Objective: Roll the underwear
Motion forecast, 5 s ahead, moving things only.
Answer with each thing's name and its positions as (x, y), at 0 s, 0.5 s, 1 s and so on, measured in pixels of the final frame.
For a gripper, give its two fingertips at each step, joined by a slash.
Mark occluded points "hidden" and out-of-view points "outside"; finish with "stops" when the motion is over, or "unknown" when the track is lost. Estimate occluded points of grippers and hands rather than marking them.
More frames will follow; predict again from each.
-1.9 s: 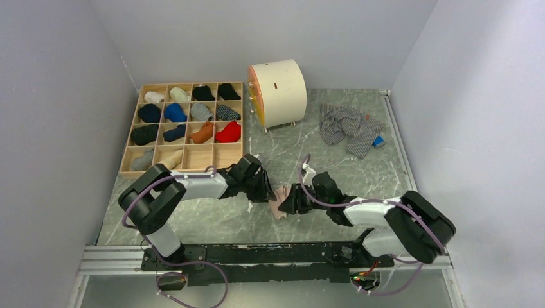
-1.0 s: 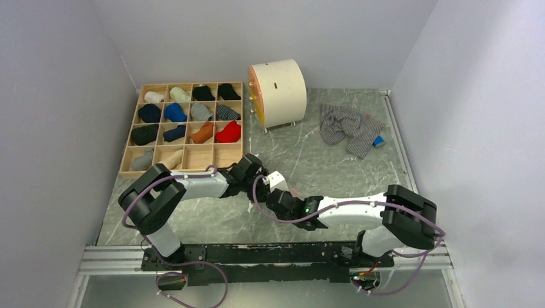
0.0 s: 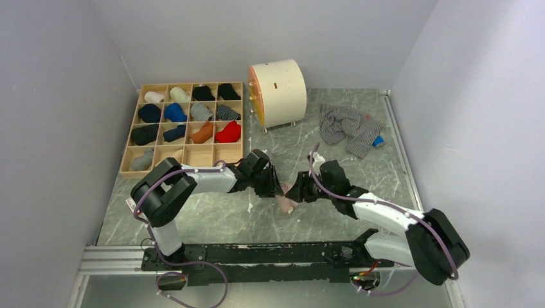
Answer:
pink rolled underwear: (286, 198) hidden (290, 196) (290, 196) (290, 196) hidden (292, 194) (294, 193) (295, 192) (296, 192) (300, 190)
robot's left gripper: (277, 196)/(283, 194) (277, 196)/(283, 194) (275, 195)/(288, 191) (285, 191)/(290, 190) (284, 191)/(290, 190) (283, 192)/(292, 189) (284, 190)/(298, 187) (290, 190)/(297, 189) (290, 190)/(296, 189) (289, 190)/(301, 188) (294, 190)/(308, 187)
robot's right gripper: (286, 195)/(293, 194) (280, 205)/(289, 200) (289, 200)/(291, 200) (291, 199)/(296, 199) (284, 193)/(293, 190) (288, 198)/(291, 197) (295, 196)/(297, 196) (299, 191)/(303, 192) (293, 194)/(301, 192) (297, 195)/(299, 194) (304, 194)/(305, 195)

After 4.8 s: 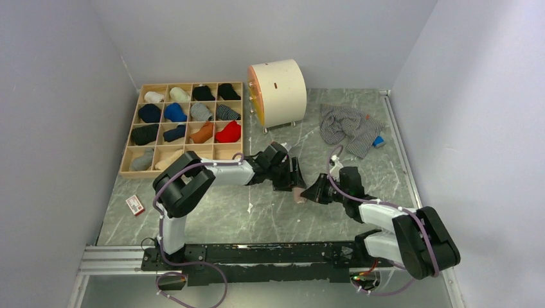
pink rolled underwear: (298, 191) (303, 189) (295, 181) (247, 155) (208, 147) (201, 155) stops
robot's left gripper: (292, 190)/(306, 187) (301, 190)/(313, 189) (304, 189)/(305, 189) (248, 142)/(250, 142) (206, 152)/(208, 150) (201, 159)/(203, 158) (201, 163)/(206, 157) (192, 163)/(208, 148) (187, 146)/(205, 134) (206, 169)/(225, 166) (204, 174)/(224, 172)
robot's right gripper: (302, 194)/(304, 194) (308, 194)/(309, 195) (310, 184)/(315, 186) (313, 177)/(318, 178) (312, 174)/(318, 176) (311, 176)/(318, 178) (312, 171)/(319, 173) (321, 148)/(332, 150) (332, 132)/(346, 137) (314, 133)/(326, 134) (319, 139)/(329, 140)

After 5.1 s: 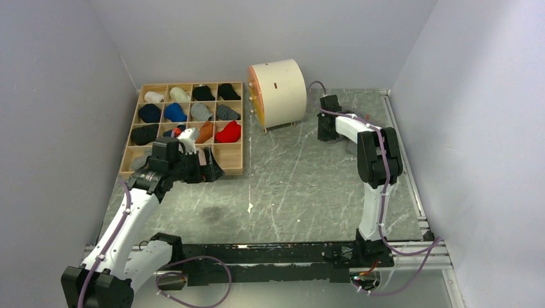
grey striped underwear: (350, 130) (339, 140) (295, 191) (294, 191) (294, 191) (294, 191) (295, 191) (293, 179) (294, 190) (296, 202) (305, 187)
robot's left gripper: (204, 174)/(224, 173) (204, 176)/(224, 174) (206, 177)/(225, 175) (232, 186)/(249, 188) (240, 191)/(256, 190) (250, 183)/(260, 182) (257, 181)/(257, 181) (254, 160)/(254, 160) (238, 166)/(238, 166) (271, 169)/(271, 169) (267, 148)/(275, 151)
robot's right gripper: (322, 140)/(326, 140) (305, 167)/(305, 167) (262, 209)/(272, 206) (317, 153)/(331, 157) (315, 157)/(325, 160) (315, 160)/(325, 162) (319, 159)/(319, 159) (335, 138)/(336, 138) (348, 160)/(348, 160) (339, 166)/(340, 167) (343, 146)/(350, 149)

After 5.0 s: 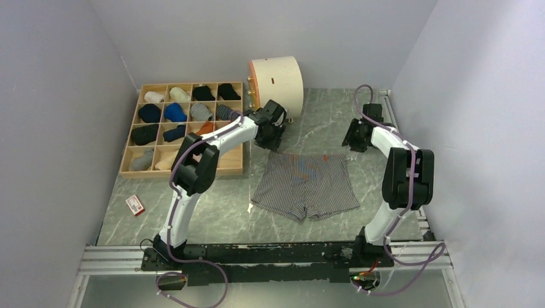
robot's left gripper: (266, 148)/(276, 151) (260, 161)/(277, 166) (241, 189)/(261, 193) (241, 192)/(262, 193) (249, 199)/(260, 199) (253, 198)/(257, 198) (255, 199)/(256, 199) (254, 199)/(256, 199) (252, 199)/(258, 198) (253, 200)/(258, 199) (258, 201)/(258, 200)
robot's right gripper: (343, 145)/(351, 149) (342, 151)/(351, 156) (341, 183)/(350, 191) (345, 195)/(353, 204) (345, 168)/(353, 176) (308, 162)/(318, 165) (289, 158)/(306, 162) (261, 151)/(272, 152) (266, 153)/(275, 153) (268, 154)/(277, 153) (271, 153)/(272, 153)

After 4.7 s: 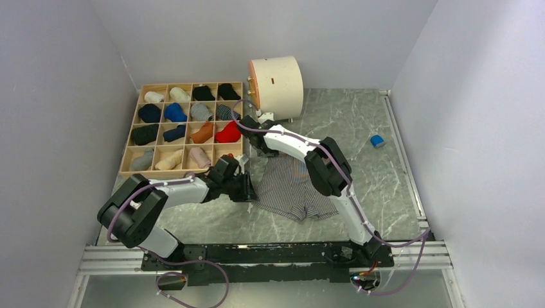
grey striped underwear: (306, 185) (299, 186) (297, 186) (306, 185) (315, 185) (318, 186) (321, 186) stops
robot's left gripper: (254, 200)/(258, 199) (255, 200)/(255, 200) (244, 199)/(244, 199) (269, 196)/(269, 196) (313, 205)/(313, 205) (333, 210)/(334, 210) (341, 210)/(341, 210) (346, 210)/(346, 210) (346, 207)/(350, 207) (336, 204)/(350, 206) (287, 211)/(305, 213)
robot's right gripper: (269, 154)/(276, 153) (270, 152)/(270, 152) (269, 147)/(269, 147) (287, 141)/(288, 141) (315, 147)/(315, 147) (326, 149)/(326, 149) (333, 154)/(333, 154) (333, 155)/(334, 156) (333, 154)/(337, 156) (336, 142)/(349, 148) (337, 177)/(350, 185)

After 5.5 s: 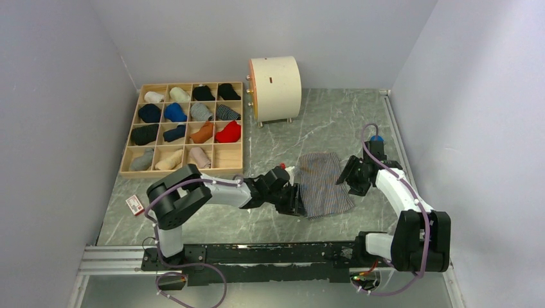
grey striped underwear: (323, 185) (317, 187) (309, 191) (297, 195) (290, 197) (290, 196) (290, 195) stops
robot's left gripper: (300, 215)/(307, 215) (297, 216)/(298, 216) (281, 219)/(281, 219) (250, 212)/(253, 213) (244, 202)/(258, 205) (271, 217)/(284, 222) (278, 222)/(290, 226) (275, 220)/(289, 225) (256, 200)/(274, 203) (239, 193)/(258, 194) (237, 194)/(255, 195)
robot's right gripper: (337, 183)/(349, 191) (337, 184)/(350, 193) (332, 183)/(345, 192) (324, 177)/(334, 185) (321, 178)/(328, 184) (320, 173)/(325, 177) (320, 169)/(320, 169) (322, 153)/(329, 158) (312, 188)/(321, 193) (307, 216)/(316, 221) (312, 219)/(312, 219)

